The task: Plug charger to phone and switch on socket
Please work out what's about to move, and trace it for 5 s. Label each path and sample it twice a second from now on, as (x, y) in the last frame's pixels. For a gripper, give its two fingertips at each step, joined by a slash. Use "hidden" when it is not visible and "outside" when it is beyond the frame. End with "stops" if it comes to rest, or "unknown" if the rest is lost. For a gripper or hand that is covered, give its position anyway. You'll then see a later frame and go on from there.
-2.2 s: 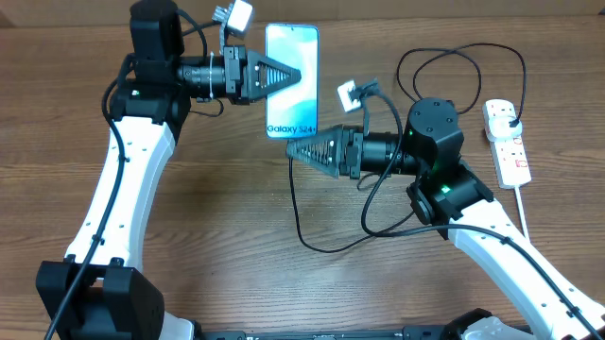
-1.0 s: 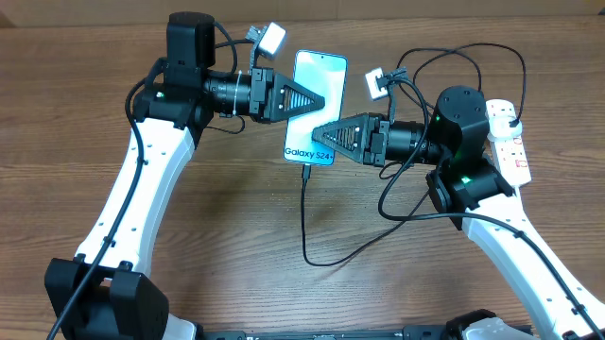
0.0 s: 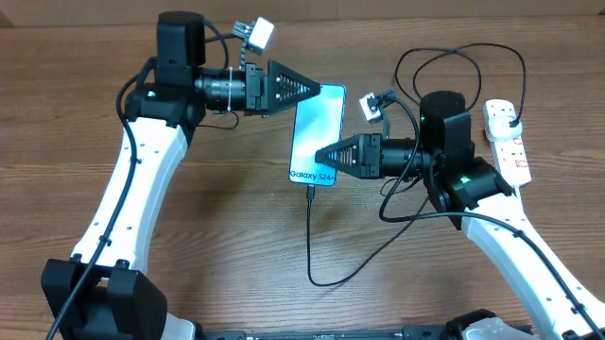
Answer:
blue-screen Galaxy smartphone: (317, 135) (323, 153) (324, 165) (327, 163) (317, 167) (315, 168) stops
robot's left gripper: (303, 94)/(314, 85) (273, 81)/(297, 69) (229, 71)/(266, 54) (222, 70)/(260, 52) stops
robot's right gripper: (321, 158)/(321, 158) (328, 172)/(328, 172) (327, 182)/(327, 182) (331, 179)/(331, 179) (318, 183)/(319, 183) (321, 180)/(326, 181) (320, 179)/(331, 180) (332, 168)/(352, 172) (431, 143)/(473, 162) (516, 136)/(551, 169) (538, 126)/(569, 161)

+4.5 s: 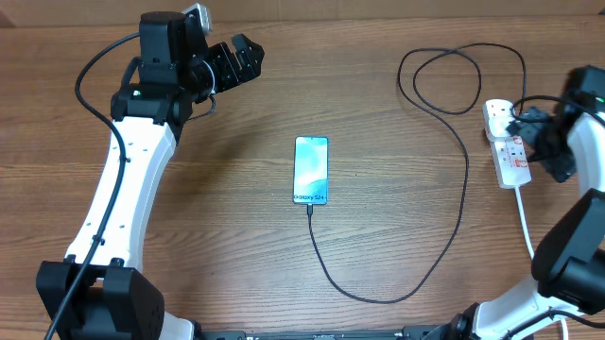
robot's right gripper: (521, 135)/(555, 169) (537, 126)/(568, 162) (523, 143)/(551, 177) (523, 144)/(551, 178) (521, 145)/(548, 180) (520, 145)/(547, 180) (511, 146)/(537, 181) (521, 155)/(553, 189) (518, 135)/(557, 166) stops

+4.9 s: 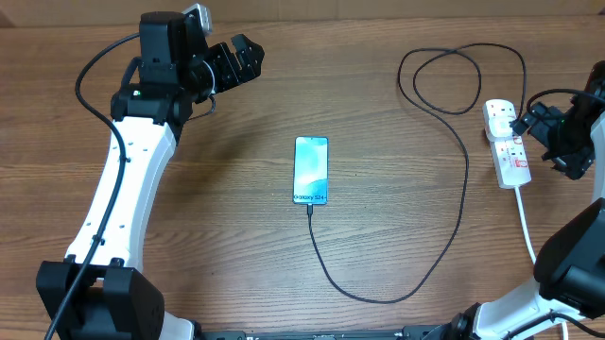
robot's left gripper: (221, 70)/(259, 52) (221, 70)/(259, 52) (221, 70)/(259, 52) (221, 68)/(263, 52) (215, 122)/(258, 108) (210, 179)/(250, 167) (208, 190)/(246, 186) (193, 209)/(231, 202) (176, 198)/(225, 202) stops

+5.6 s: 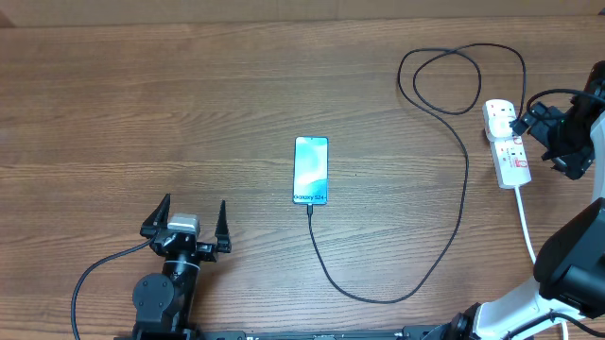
robot's right gripper: (517, 135)/(555, 165) (517, 135)/(555, 165) (517, 129)/(557, 159) (497, 99)/(547, 125) (446, 141)/(495, 158) (426, 153)/(470, 165) (389, 177)/(427, 170) (388, 207)/(426, 196) (390, 220)/(428, 207) (393, 218)/(433, 202) (401, 207)/(446, 187)

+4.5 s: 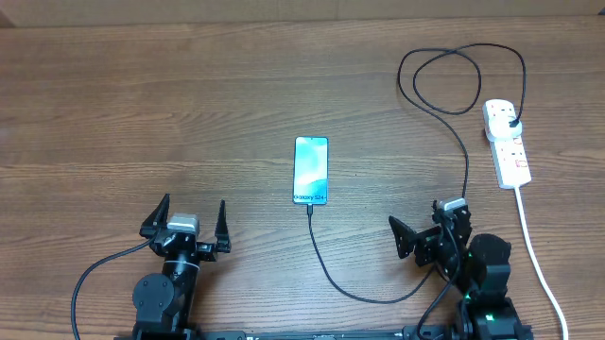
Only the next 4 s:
robot's right gripper: (393, 218)/(433, 202) (401, 207)/(446, 187) stops

